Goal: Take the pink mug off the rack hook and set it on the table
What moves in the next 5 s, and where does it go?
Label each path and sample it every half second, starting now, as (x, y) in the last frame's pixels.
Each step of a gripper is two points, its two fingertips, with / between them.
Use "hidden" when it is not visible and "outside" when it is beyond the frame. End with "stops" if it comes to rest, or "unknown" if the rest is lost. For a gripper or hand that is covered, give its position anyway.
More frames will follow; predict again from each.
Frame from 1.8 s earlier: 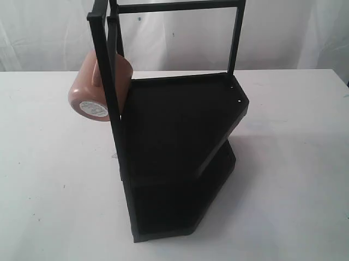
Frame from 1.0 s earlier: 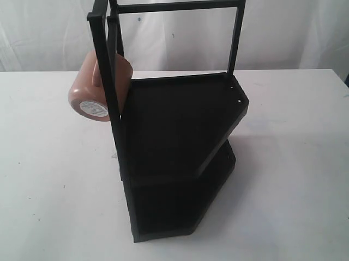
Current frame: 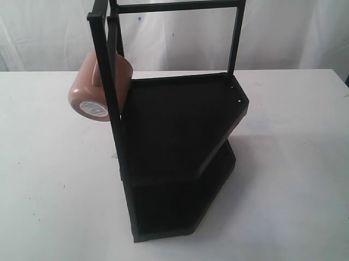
pink mug: (101, 86) (101, 86) (101, 86) (101, 86) (101, 86) (101, 86) (101, 86) (100, 85) (98, 83) (96, 80) (92, 76)

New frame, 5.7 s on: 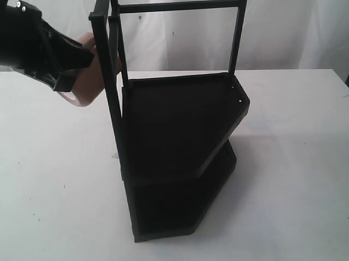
pink mug: (87, 70) (54, 63) (21, 56) (14, 57) (46, 70) (78, 84) (91, 92) (98, 99) (98, 104) stops
robot's left gripper: outside outside outside outside outside (42, 27)/(49, 27) (77, 49)/(83, 51) (90, 59)/(95, 62) (98, 75)/(108, 85) (98, 80)/(108, 88) (69, 43)/(77, 48)

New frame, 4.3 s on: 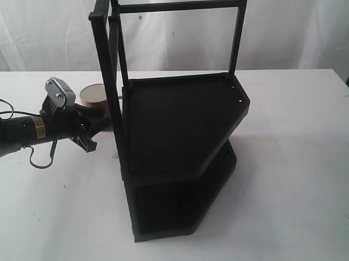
robot's left gripper: (98, 79)/(108, 88) (92, 71)/(101, 78) (25, 12)/(26, 13) outside stops

